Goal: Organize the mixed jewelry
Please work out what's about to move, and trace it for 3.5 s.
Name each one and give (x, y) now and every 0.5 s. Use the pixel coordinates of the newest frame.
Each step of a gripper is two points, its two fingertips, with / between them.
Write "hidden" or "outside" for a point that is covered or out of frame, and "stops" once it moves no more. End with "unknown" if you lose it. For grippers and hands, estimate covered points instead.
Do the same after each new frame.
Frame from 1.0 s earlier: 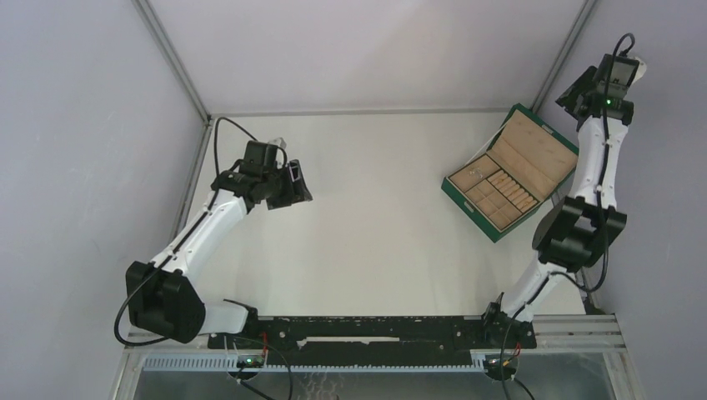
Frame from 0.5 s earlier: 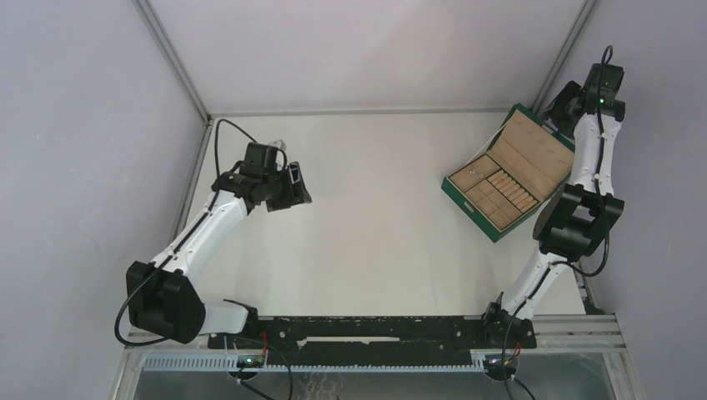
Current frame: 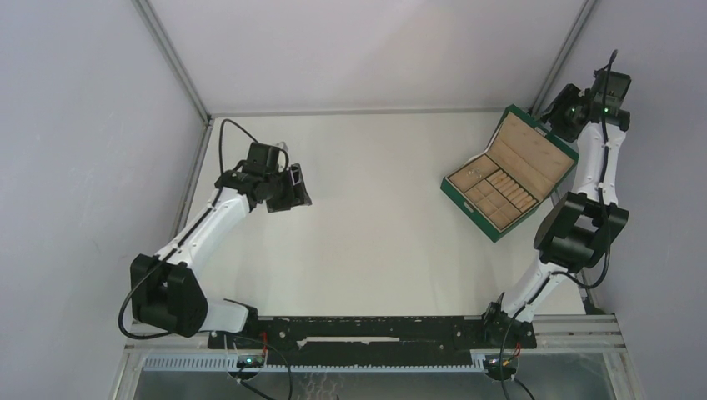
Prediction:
green jewelry box: (508, 173) (497, 184) (493, 188) stops
robot's left gripper: (291, 206)/(310, 202) (290, 205)/(309, 201) (290, 206)/(309, 202) (290, 205)/(309, 200) (290, 205)/(309, 200) (290, 205)/(309, 200) (286, 191)/(306, 186) (254, 149)/(278, 143)
robot's right gripper: (535, 119)/(550, 130) (505, 138)/(519, 148) (487, 155)/(501, 165) (483, 157)/(493, 161) (474, 175)/(480, 178) (482, 180)/(490, 184) (493, 151)/(505, 158) (513, 124)/(538, 133)

